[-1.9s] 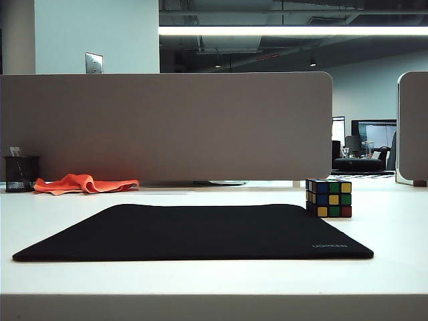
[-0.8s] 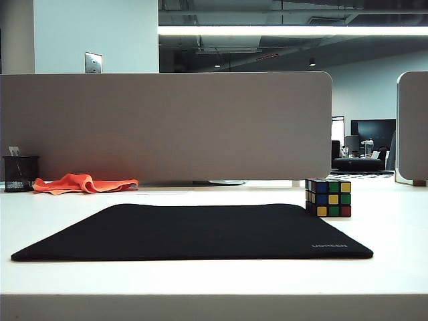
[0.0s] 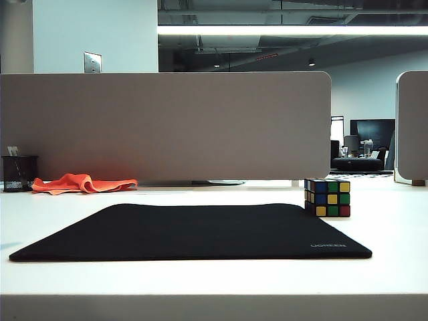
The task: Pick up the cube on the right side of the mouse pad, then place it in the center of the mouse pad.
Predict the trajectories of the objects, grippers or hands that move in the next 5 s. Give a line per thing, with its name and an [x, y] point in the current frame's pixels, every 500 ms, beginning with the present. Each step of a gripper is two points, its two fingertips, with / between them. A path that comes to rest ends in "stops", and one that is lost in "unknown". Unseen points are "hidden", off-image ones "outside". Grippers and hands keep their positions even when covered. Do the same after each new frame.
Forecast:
Rubik's cube: [328, 198] [328, 198] [328, 198] [328, 198] [328, 198] [328, 198] [328, 193] [293, 179] [243, 160] [213, 171] [213, 199]
left gripper: outside [43, 34]/[64, 21] outside outside [52, 27]/[88, 2] [50, 30]/[87, 5] [50, 32]/[86, 7] stops
right gripper: outside outside outside [318, 105]/[368, 111] [309, 167]/[356, 169] [304, 187]/[352, 188] [309, 185]/[348, 184] [277, 172]/[313, 169] [228, 153]/[263, 150] [198, 163]/[233, 161] [191, 176]/[233, 178]

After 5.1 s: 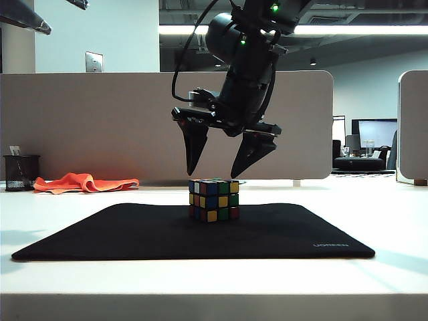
left gripper: [49, 33]/[86, 9] [57, 19]/[71, 10] outside outside outside outside outside outside outside outside outside
right gripper: [190, 175]/[233, 178] [250, 84]/[259, 87] outside outside outside outside outside outside outside outside outside

